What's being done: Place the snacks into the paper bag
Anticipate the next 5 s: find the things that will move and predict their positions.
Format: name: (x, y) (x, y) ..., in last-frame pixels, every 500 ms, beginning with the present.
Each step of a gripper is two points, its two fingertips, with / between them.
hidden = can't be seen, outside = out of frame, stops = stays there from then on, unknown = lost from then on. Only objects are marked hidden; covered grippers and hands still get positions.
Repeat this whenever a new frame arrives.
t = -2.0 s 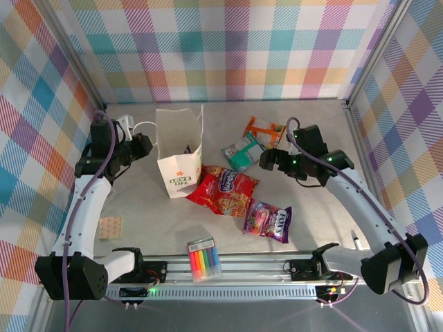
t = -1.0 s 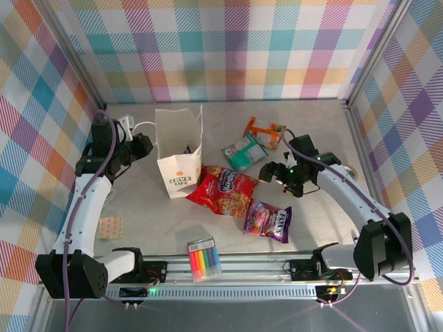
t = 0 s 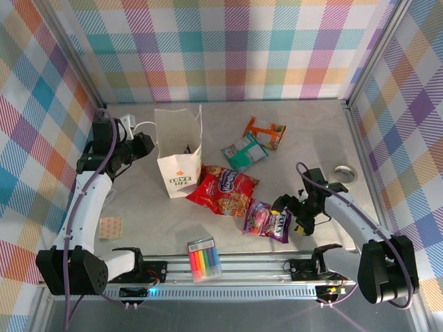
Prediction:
purple candy packet: (268, 221) (268, 221) (269, 222) (268, 221) (266, 218) (267, 210) (271, 199) (278, 183) (284, 160) (285, 142) (284, 122)
robot's left gripper: (150, 143)/(151, 142) (150, 143)/(152, 142) (150, 142)/(151, 141) (150, 141)/(152, 140) (157, 139)/(160, 138) (158, 141)/(163, 141) stops
robot's right gripper: (274, 213)/(294, 229) (271, 217)/(288, 231) (273, 222)/(287, 231) (273, 222)/(284, 230) (272, 220)/(278, 224) (275, 213)/(277, 215) (278, 201)/(281, 202) (287, 187)/(289, 188) (293, 163)/(295, 164) (297, 146)/(300, 147) (297, 124)/(300, 124)

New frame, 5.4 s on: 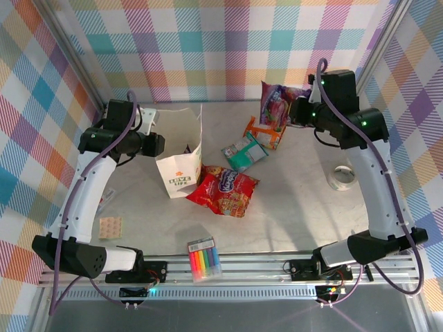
purple candy packet: (284, 106) (252, 89) (224, 90) (195, 91) (179, 94) (171, 101) (169, 107) (168, 114) (167, 122) (166, 124) (164, 125)
robot's left gripper: (154, 144)/(162, 145) (151, 141)/(161, 142) (149, 141)/(158, 141) (144, 141)/(154, 140) (145, 143)/(154, 142) (145, 144)/(154, 143) (143, 143)/(150, 141) (144, 141)/(150, 140) (145, 142)/(151, 140) stops
robot's right gripper: (293, 109)/(295, 109) (262, 92)/(264, 92) (233, 84)/(235, 84) (202, 93)/(204, 93) (190, 94)/(192, 93) (182, 100)/(183, 98) (176, 110)/(177, 109) (173, 119)/(174, 117) (174, 120)/(175, 117) (171, 120)/(173, 116) (167, 121)/(170, 117)

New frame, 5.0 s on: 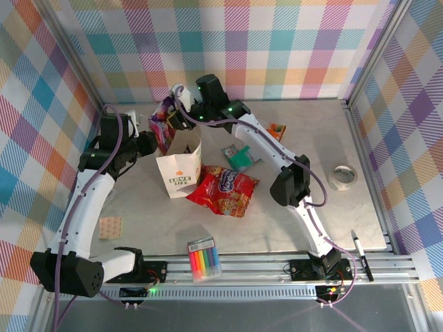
purple candy packet: (164, 125) (166, 135) (167, 146) (169, 155) stops
robot's left gripper: (149, 142)/(154, 140) (150, 143)/(155, 141) (150, 141)/(156, 140) (151, 141)/(157, 139) (149, 143)/(156, 141) (153, 143)/(160, 143) (156, 142)/(164, 142) stops
robot's right gripper: (167, 122)/(170, 117) (161, 128)/(166, 119) (163, 128)/(171, 117) (183, 109)/(194, 96) (211, 115)/(223, 106) (249, 113)/(263, 108) (269, 127)/(283, 125) (276, 141)/(290, 144) (269, 148)/(284, 153) (263, 151)/(278, 157) (259, 156)/(273, 163)

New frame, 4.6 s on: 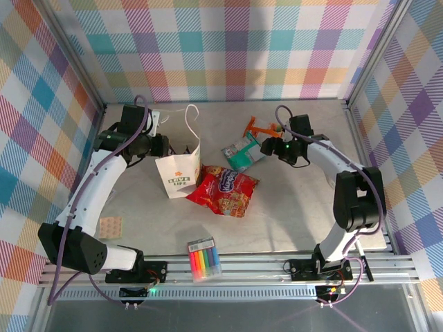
teal snack pouch: (244, 153) (244, 153) (244, 153) (241, 152) (237, 152) (237, 153) (246, 160) (255, 165) stops
robot's right gripper: (264, 151)/(278, 157) (259, 156)/(273, 163) (254, 151)/(267, 159) (249, 148)/(261, 156) (246, 150)/(255, 155) (249, 150)/(253, 153) (260, 158)/(264, 159) (269, 163)/(276, 166) (267, 170)/(281, 176) (259, 169)/(274, 177) (254, 169)/(268, 179)

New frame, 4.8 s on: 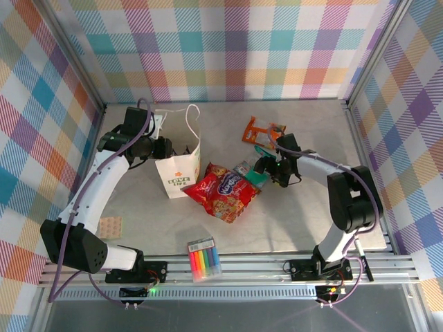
teal snack pouch: (253, 167) (253, 167) (255, 166) (261, 166) (267, 162) (267, 149) (267, 136) (262, 125) (250, 113) (227, 108) (202, 108)
robot's left gripper: (160, 148)/(168, 149) (160, 149)/(168, 149) (160, 149)/(168, 150) (160, 149)/(168, 150) (159, 148)/(168, 149) (158, 148)/(167, 148) (157, 146)/(167, 146) (150, 137)/(161, 136) (141, 129)/(152, 126) (143, 123)/(145, 122) (141, 125)/(142, 125)
robot's right gripper: (257, 171)/(273, 181) (255, 170)/(266, 178) (259, 170)/(264, 173) (267, 170)/(270, 171) (273, 167)/(275, 168) (276, 156)/(279, 157) (275, 143)/(278, 143) (271, 133)/(274, 133) (258, 119)/(261, 119) (238, 114)/(241, 114) (214, 113)/(216, 113)

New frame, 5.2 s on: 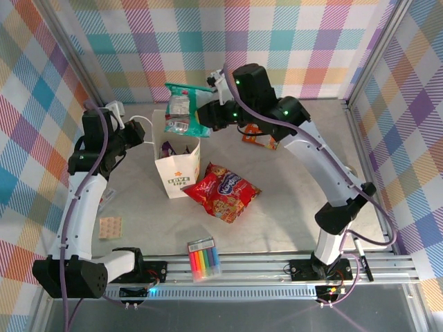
teal snack pouch: (189, 110) (173, 108) (174, 112) (175, 117) (176, 121) (179, 123) (182, 125) (186, 127) (187, 134) (188, 141) (188, 147)
robot's right gripper: (197, 115)/(199, 114) (180, 114)/(182, 114) (170, 117)/(172, 117) (170, 121)/(172, 121) (185, 126)/(187, 126) (193, 128)/(196, 127) (194, 129)/(197, 128) (192, 131)/(195, 130) (190, 136)/(194, 135) (192, 142)/(198, 140) (193, 137)/(200, 134)

